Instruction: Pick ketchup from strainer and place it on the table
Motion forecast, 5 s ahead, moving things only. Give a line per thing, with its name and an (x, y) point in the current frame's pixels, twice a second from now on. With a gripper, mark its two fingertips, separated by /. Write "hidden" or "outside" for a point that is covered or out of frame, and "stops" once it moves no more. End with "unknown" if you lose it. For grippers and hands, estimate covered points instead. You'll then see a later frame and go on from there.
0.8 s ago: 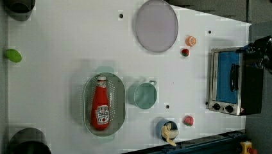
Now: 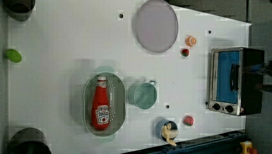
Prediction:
red ketchup bottle: (101, 105) (101, 105) (101, 105) (101, 105) (101, 105) (101, 104) (104, 107) (110, 106) (141, 90) (171, 73) (202, 63)
black robot gripper: (243, 69)/(255, 87) (184, 88)/(198, 103) (125, 107)/(142, 119) (103, 111)/(120, 117) (96, 109)/(112, 111) (92, 111)/(108, 111) (95, 111)/(112, 113) (100, 110)/(118, 113) (131, 92)/(149, 97) (162, 74)/(179, 81) (195, 61)/(210, 70)

